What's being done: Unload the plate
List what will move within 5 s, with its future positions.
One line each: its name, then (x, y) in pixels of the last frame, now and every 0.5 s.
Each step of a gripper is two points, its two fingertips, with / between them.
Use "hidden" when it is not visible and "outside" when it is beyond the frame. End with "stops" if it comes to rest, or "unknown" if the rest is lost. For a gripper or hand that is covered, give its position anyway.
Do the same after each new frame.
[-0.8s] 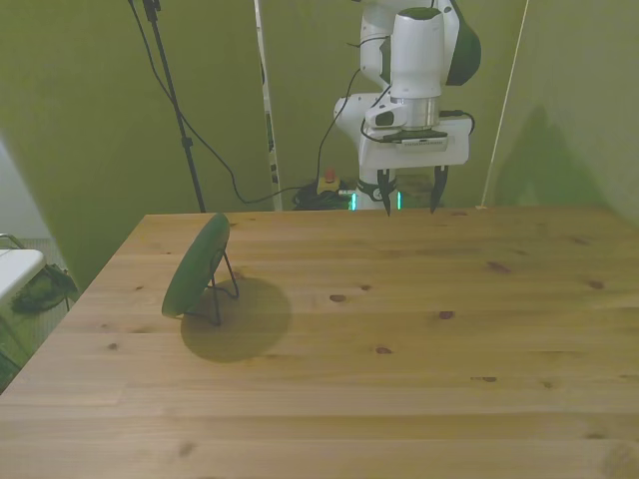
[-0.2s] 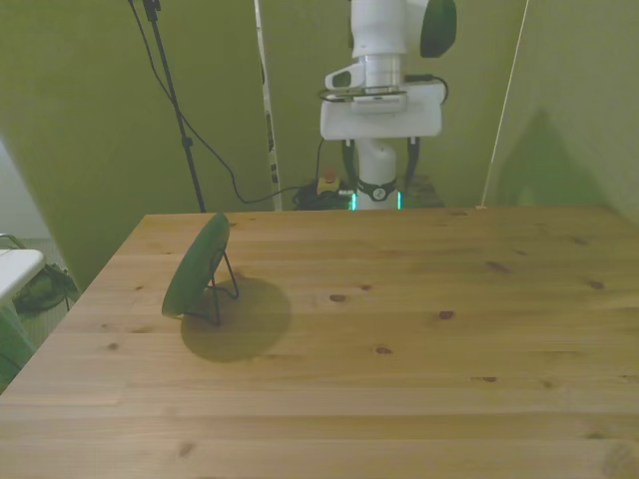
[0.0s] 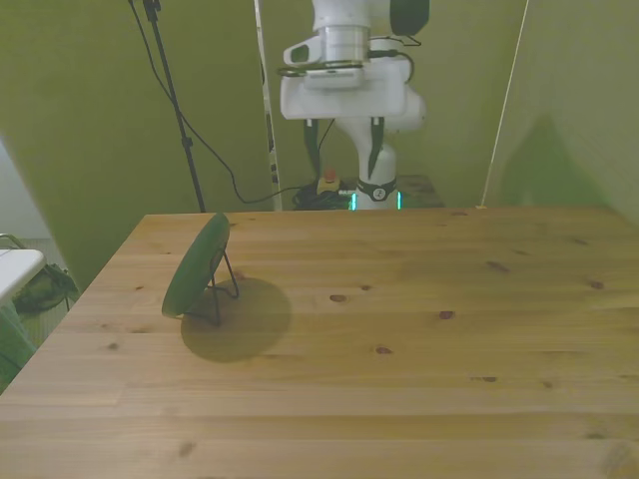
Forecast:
green plate: (196, 265) (196, 265) (196, 265) (196, 265) (196, 265) (196, 265) (195, 266) (193, 266) (185, 259) (179, 231) (205, 174)
gripper: (303, 170)/(349, 171) (239, 162)/(284, 165) (184, 159)/(227, 152) (170, 194)/(212, 178) (187, 226)/(227, 208) (206, 231)/(244, 211) (210, 231)/(240, 215) (213, 230)/(229, 222) (218, 224)/(219, 224) (207, 195)/(207, 195) (228, 121)/(228, 121)

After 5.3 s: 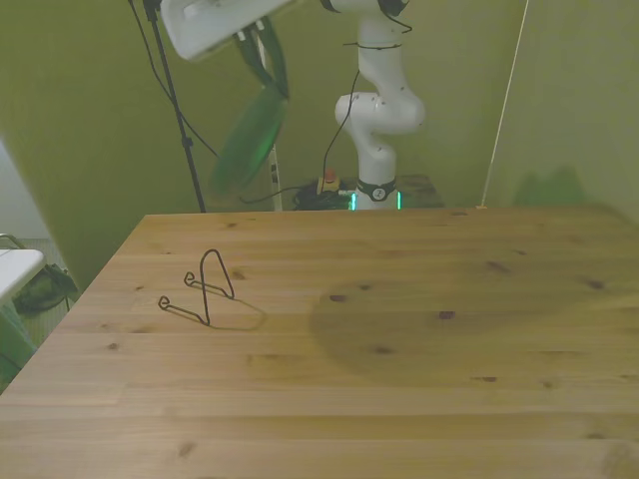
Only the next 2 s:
green plate: (247, 143) (330, 217) (317, 265) (303, 314) (295, 343)
gripper: (289, 99)/(289, 99) (383, 198)/(383, 198) (361, 318)/(361, 318) (346, 367)/(346, 367) (344, 368)/(344, 368)

